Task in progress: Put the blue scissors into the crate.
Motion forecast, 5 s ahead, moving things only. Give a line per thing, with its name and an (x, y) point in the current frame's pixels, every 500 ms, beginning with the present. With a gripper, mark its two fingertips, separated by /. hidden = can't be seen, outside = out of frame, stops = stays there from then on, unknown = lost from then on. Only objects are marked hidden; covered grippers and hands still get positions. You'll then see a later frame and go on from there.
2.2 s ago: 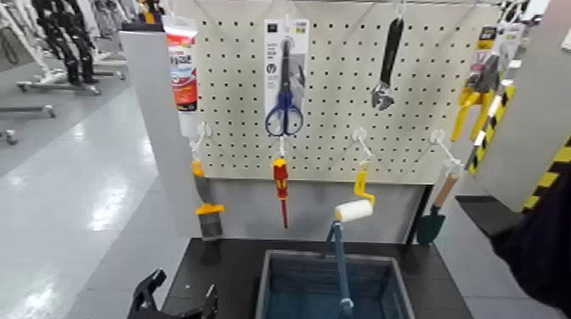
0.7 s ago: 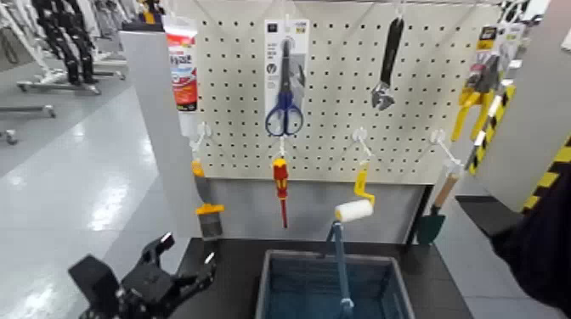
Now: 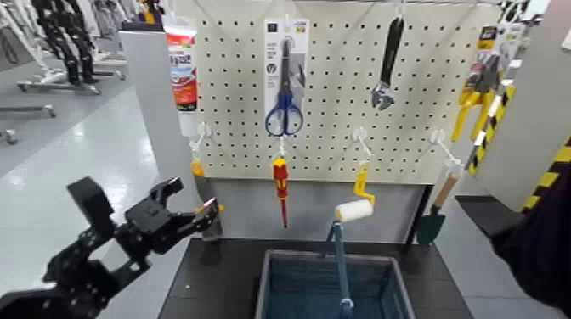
blue scissors on white card: (285, 78) (285, 78) (285, 78) (285, 78) (285, 78) (285, 78) (285, 76) (285, 75) (285, 73) (280, 57) (282, 41)
robot's left gripper: (180, 185)/(215, 205) (205, 157)/(236, 181) (220, 131)/(249, 159) (231, 106)/(260, 137) (244, 85)/(272, 118) (263, 72)/(289, 105) (275, 72)/(295, 97) (289, 78)/(292, 82) (289, 77)/(290, 78) (280, 62)/(280, 63) (287, 38)/(288, 39)

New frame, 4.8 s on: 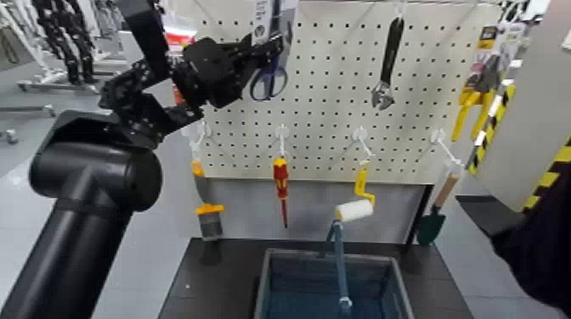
blue scissors on white card: (274, 37) (295, 48) (321, 128) (322, 193) (314, 209) (304, 237) (300, 262) (299, 266) (299, 288) (298, 282) (297, 278)
robot's left gripper: (279, 39)/(280, 40) (303, 54)/(303, 55) (327, 134)/(328, 134) (326, 194)/(327, 194) (319, 210)/(320, 211) (309, 235)/(310, 236) (305, 260)/(305, 260) (303, 263)/(304, 263) (296, 256)/(305, 266) (283, 252)/(302, 276) (276, 237)/(300, 267)

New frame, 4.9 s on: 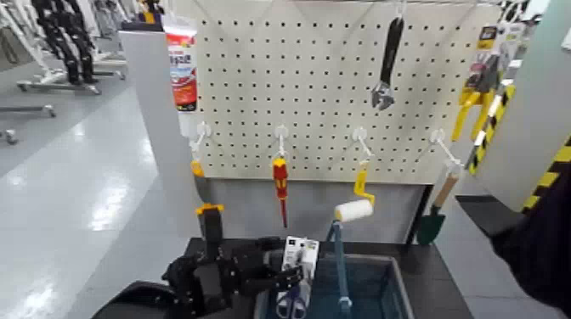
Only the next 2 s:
robot's left gripper: (279, 243)/(301, 271) (252, 238)/(286, 270) (214, 267)/(256, 292) (206, 275)/(250, 299) (203, 278)/(247, 302)

